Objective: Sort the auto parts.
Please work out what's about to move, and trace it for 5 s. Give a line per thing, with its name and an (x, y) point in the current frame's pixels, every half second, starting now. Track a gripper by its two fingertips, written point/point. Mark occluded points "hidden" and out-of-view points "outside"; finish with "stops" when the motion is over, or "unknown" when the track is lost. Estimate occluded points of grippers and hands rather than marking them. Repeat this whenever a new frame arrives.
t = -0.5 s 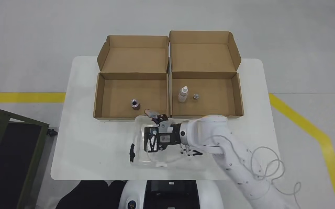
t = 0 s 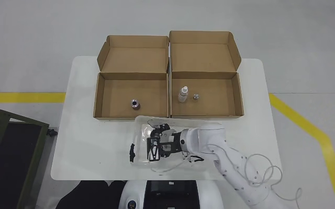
dark metal cylindrical sleeve: (156, 136) (156, 136) (156, 136) (155, 136) (154, 138) (151, 135) (153, 124) (166, 111) (181, 101) (163, 106) (148, 108)
robot's right gripper: (151, 158)/(150, 122) (155, 156)/(154, 122) (155, 151)/(155, 123) (153, 144)/(153, 129) (152, 147)/(152, 130) (148, 144)/(148, 125) (148, 135)/(149, 113) (163, 121)/(167, 95) (177, 113)/(182, 87) (159, 118)/(161, 93) (142, 118)/(144, 98)

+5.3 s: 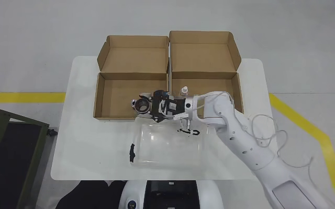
dark metal cylindrical sleeve: (142, 106) (145, 98) (146, 100) (146, 102) stops
robot's right gripper: (138, 115)/(141, 97) (140, 106)/(144, 91) (143, 104)/(147, 90) (142, 107)/(147, 93) (142, 107)/(146, 94) (138, 113)/(145, 88) (138, 116)/(145, 81) (154, 117)/(164, 79) (183, 112)/(199, 75) (207, 117)/(228, 85) (225, 127)/(249, 98)

